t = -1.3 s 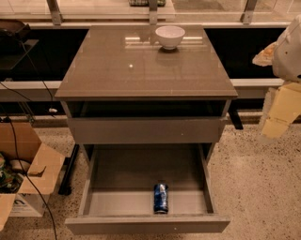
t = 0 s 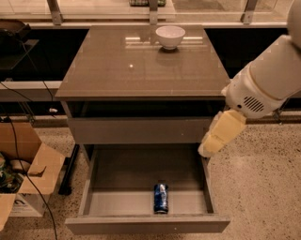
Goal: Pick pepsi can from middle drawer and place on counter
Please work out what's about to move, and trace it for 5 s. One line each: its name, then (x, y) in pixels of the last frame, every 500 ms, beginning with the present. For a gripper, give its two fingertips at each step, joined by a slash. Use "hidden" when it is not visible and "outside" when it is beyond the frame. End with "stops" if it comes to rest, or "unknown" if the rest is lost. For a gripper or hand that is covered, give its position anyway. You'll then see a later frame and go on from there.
blue pepsi can: (161, 199) (161, 199) (161, 199) (161, 199) (161, 199) (161, 199) (161, 199) (161, 199) (161, 199) (163, 199) (167, 187)
robot gripper: (202, 153)/(223, 92) (187, 164)/(211, 112) (171, 175)/(200, 131) (159, 183)/(191, 147) (152, 183)/(188, 156) (144, 183)/(185, 165) (138, 186)/(182, 177) (139, 193)/(181, 188) (146, 204)/(176, 203) (152, 206)/(175, 204) (158, 194)/(174, 190)

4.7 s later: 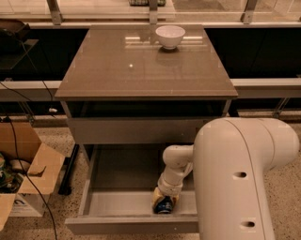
blue pepsi can: (164, 199) (169, 181) (175, 162) (185, 138) (203, 102) (217, 71) (207, 67) (190, 66) (174, 56) (166, 62) (159, 68)
robot gripper: (154, 207)/(174, 204) (159, 188)/(174, 183) (165, 170)/(173, 161) (175, 146)/(179, 135) (192, 112)/(195, 99) (206, 84)/(209, 69) (196, 79)/(199, 65) (180, 76)/(182, 64) (165, 66)/(168, 54) (157, 69)/(162, 58) (150, 72)/(155, 61)

